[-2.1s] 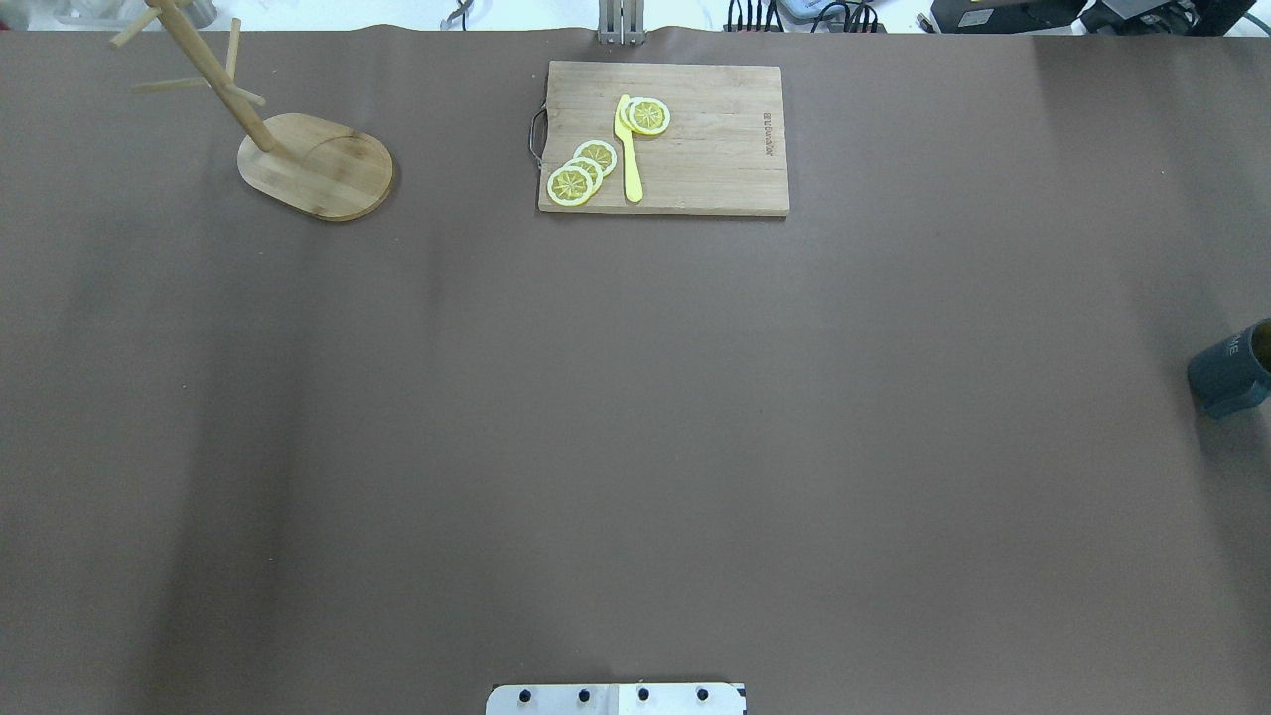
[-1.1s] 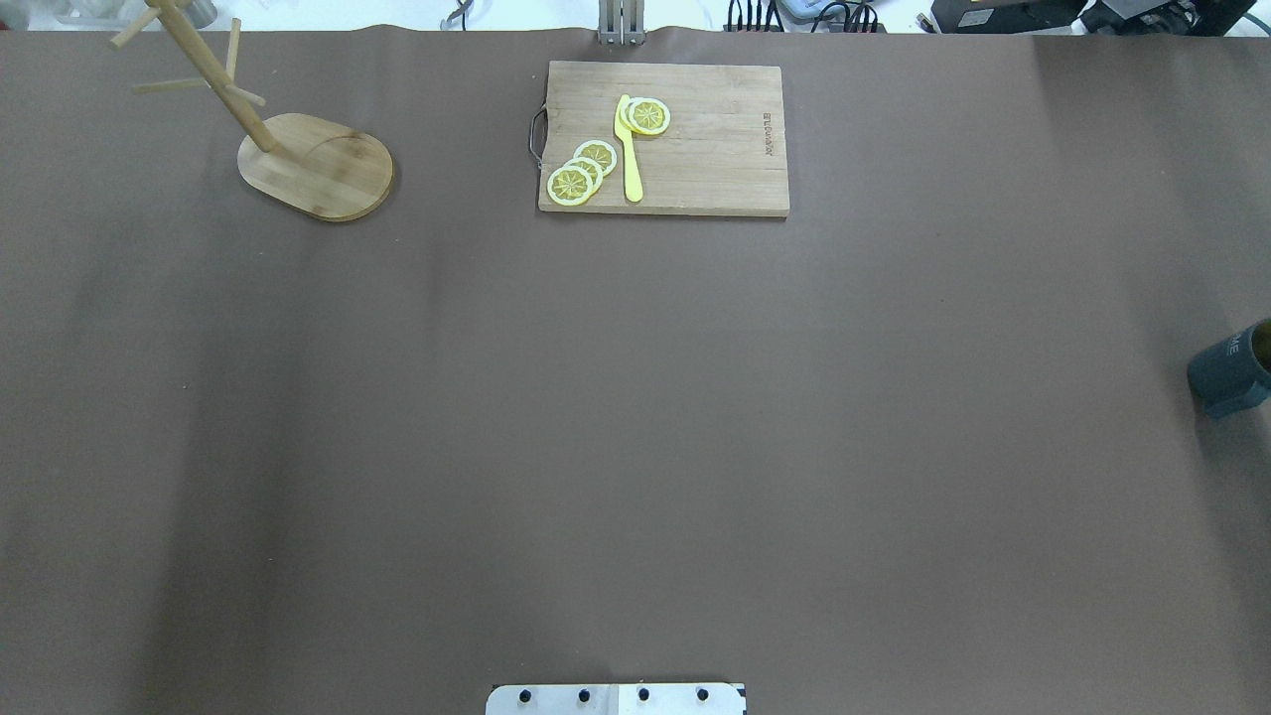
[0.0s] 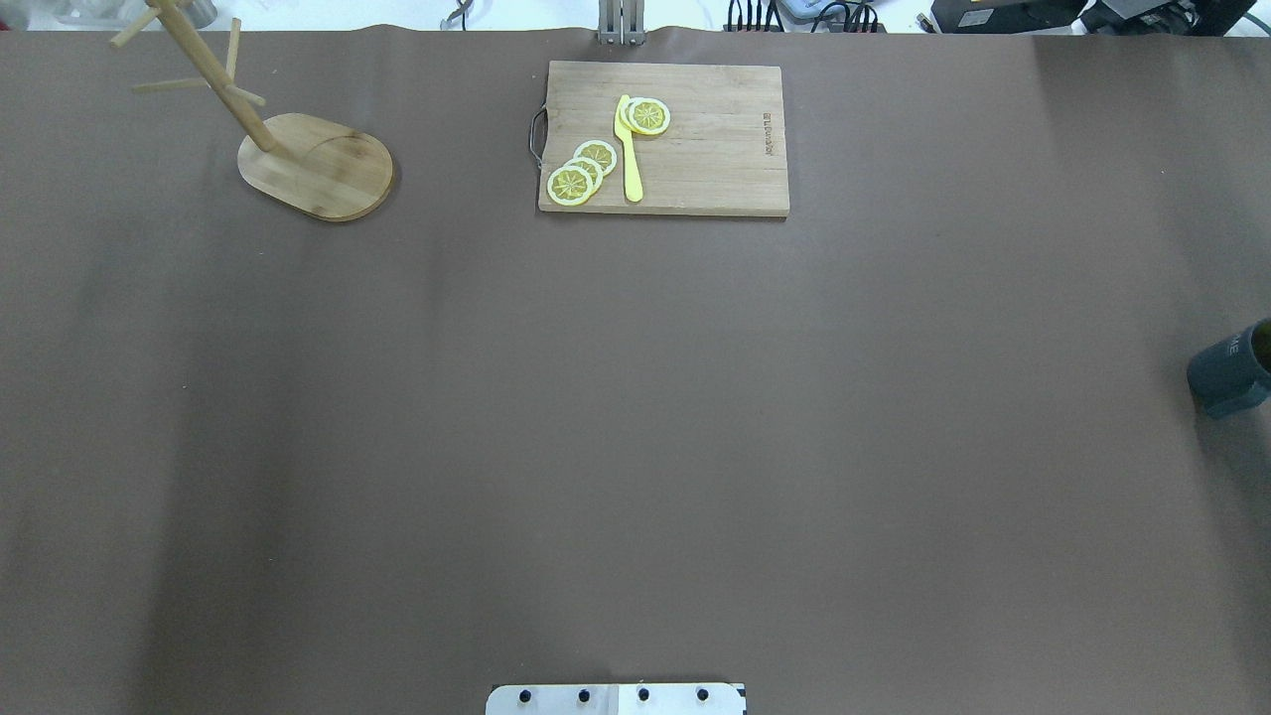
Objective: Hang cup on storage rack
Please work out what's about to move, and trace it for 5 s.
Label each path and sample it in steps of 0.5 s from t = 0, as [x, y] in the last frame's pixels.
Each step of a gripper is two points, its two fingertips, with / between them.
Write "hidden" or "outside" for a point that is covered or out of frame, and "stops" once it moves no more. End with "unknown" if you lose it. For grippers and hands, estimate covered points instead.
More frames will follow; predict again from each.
dark blue mug: [1237, 367] [1237, 367] [1232, 367] [1116, 355] [999, 344] [854, 353] [654, 411] [634, 418] [625, 415] stops
robot's right gripper: outside outside outside outside [1119, 314]/[1122, 314] [843, 363]/[845, 364] [692, 421]/[695, 422] [667, 423]/[670, 423] [648, 412]/[682, 419] [672, 336]/[750, 358] [806, 289]/[884, 302]

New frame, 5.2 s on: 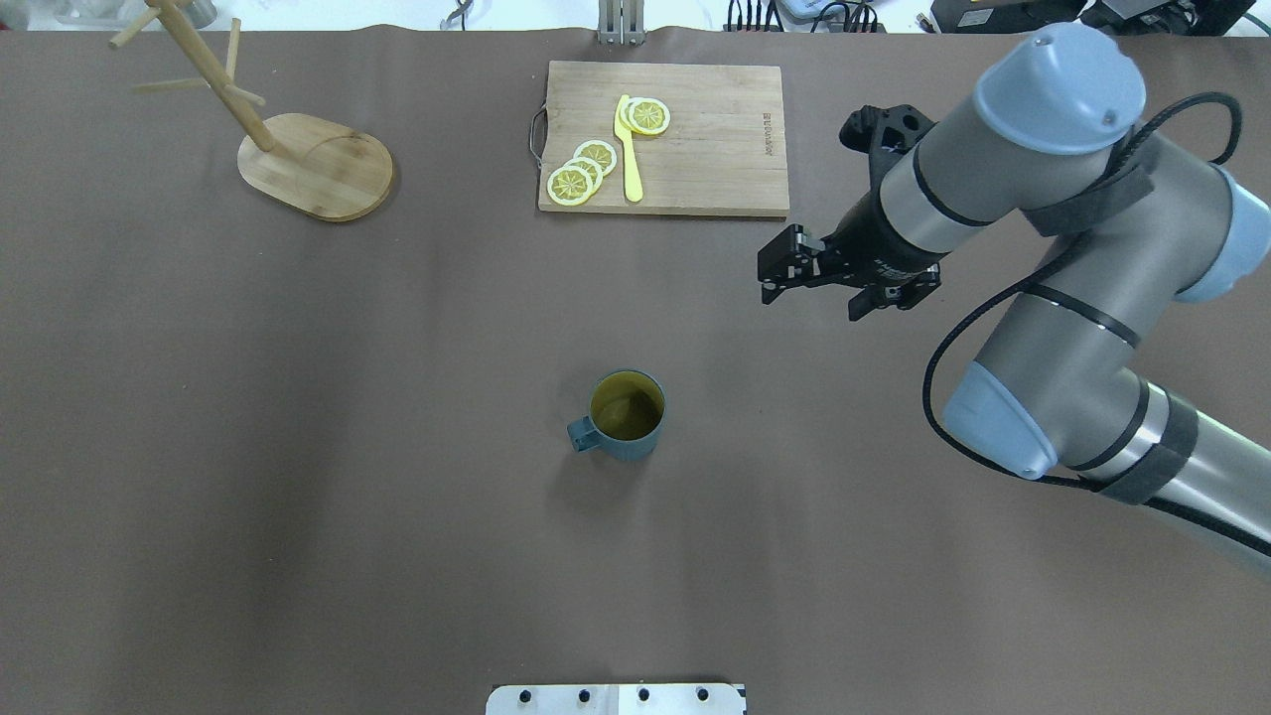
dark blue mug: [624, 415] [624, 415] [624, 415] [624, 415] [624, 415] [624, 415] [624, 415] [624, 415] [624, 415] [624, 415] [611, 357]
robot's left gripper: [10, 214]/[49, 245] [249, 266]/[287, 310] [420, 362]/[459, 412] [512, 380]/[546, 425] [538, 409]/[572, 457] [547, 402]/[582, 451] [554, 403]/[589, 453] [566, 405]/[599, 453] [569, 406]/[600, 451] [573, 411]/[598, 450] [587, 424]/[596, 436]
robot's right gripper: [863, 280]/[939, 288] [1030, 255]/[1102, 255] [1139, 267]/[1211, 266] [1172, 267]/[1245, 268] stops

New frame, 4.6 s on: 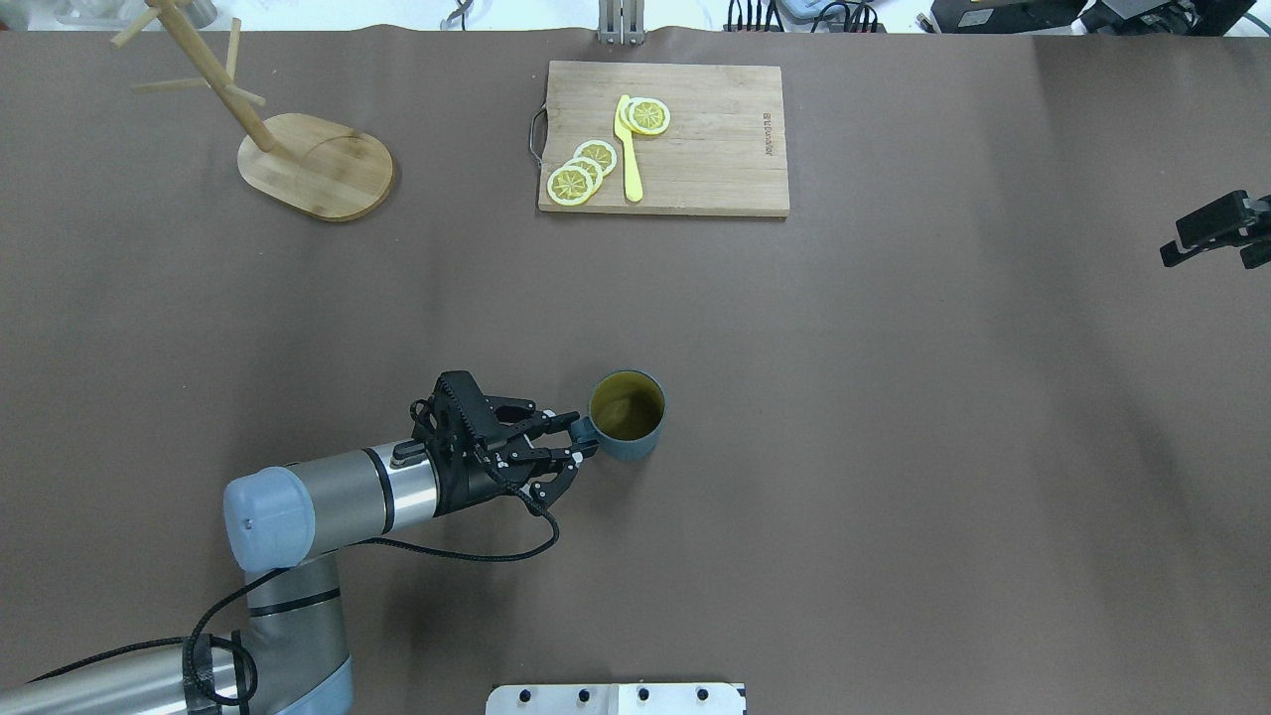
dark blue mug: [624, 415] [608, 342] [592, 269] [548, 173] [476, 74] [397, 15] hidden hidden [275, 0] [256, 0] [242, 6]
robot's left gripper: [576, 415]/[596, 446] [590, 422]/[599, 434] [565, 313]/[576, 318] [501, 175]/[509, 166] [450, 91]/[449, 73] [366, 18]/outside outside outside outside outside [208, 7]/outside

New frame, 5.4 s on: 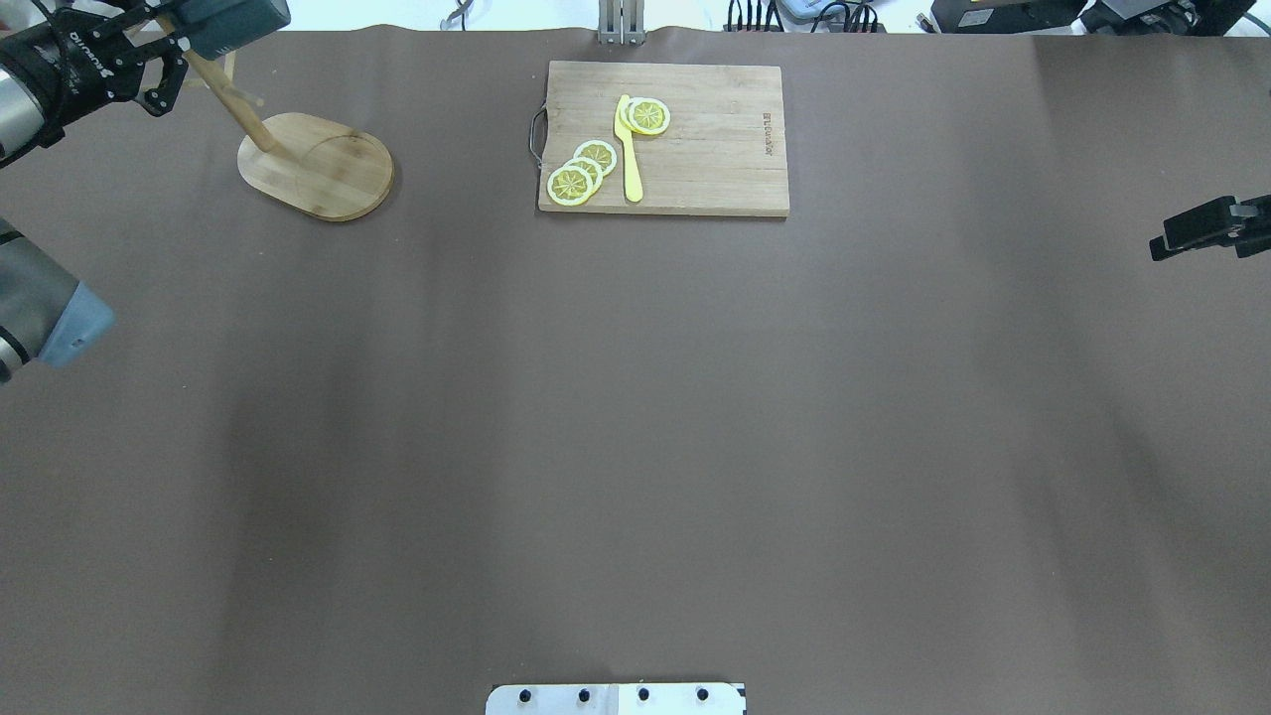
robot's left gripper: [199, 20]/[185, 1] [208, 43]/outside [138, 97]/[75, 6] [68, 120]/[48, 57] outside outside outside outside outside outside outside
robot's right gripper: [1155, 252]/[1233, 248] [1149, 252]/[1227, 249] [1146, 249]/[1225, 245] [1152, 248]/[1230, 244] [1183, 237]/[1267, 233] [1237, 223]/outside outside outside outside stops

